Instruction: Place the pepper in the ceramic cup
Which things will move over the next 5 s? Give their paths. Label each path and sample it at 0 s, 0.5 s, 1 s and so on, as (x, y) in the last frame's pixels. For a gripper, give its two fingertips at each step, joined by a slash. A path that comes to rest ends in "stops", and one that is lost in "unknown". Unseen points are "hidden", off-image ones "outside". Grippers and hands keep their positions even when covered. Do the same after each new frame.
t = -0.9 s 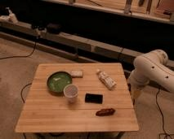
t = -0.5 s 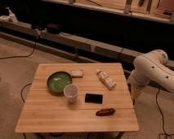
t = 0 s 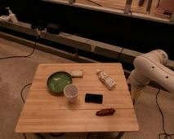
robot's right gripper: (134, 99)/(130, 83) (134, 99)/(130, 83) (134, 99)/(130, 83) (130, 99)/(126, 83) (126, 106)/(123, 90) (124, 111)/(120, 96) (119, 110)/(114, 96) (113, 112)/(107, 97) (113, 116)/(106, 102) (113, 117)/(107, 103) (110, 113)/(108, 108)

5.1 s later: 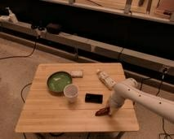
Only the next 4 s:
dark red pepper: (104, 111) (110, 96) (112, 81) (100, 78) (88, 75) (81, 76) (79, 79) (78, 81) (74, 87)
robot's right gripper: (110, 111)/(109, 109) (117, 97)/(116, 95) (117, 82)/(117, 80) (106, 78)/(105, 77) (94, 74)/(93, 73) (88, 76)/(86, 74) (87, 80)/(86, 79) (88, 85)/(81, 77) (87, 87)/(76, 73)

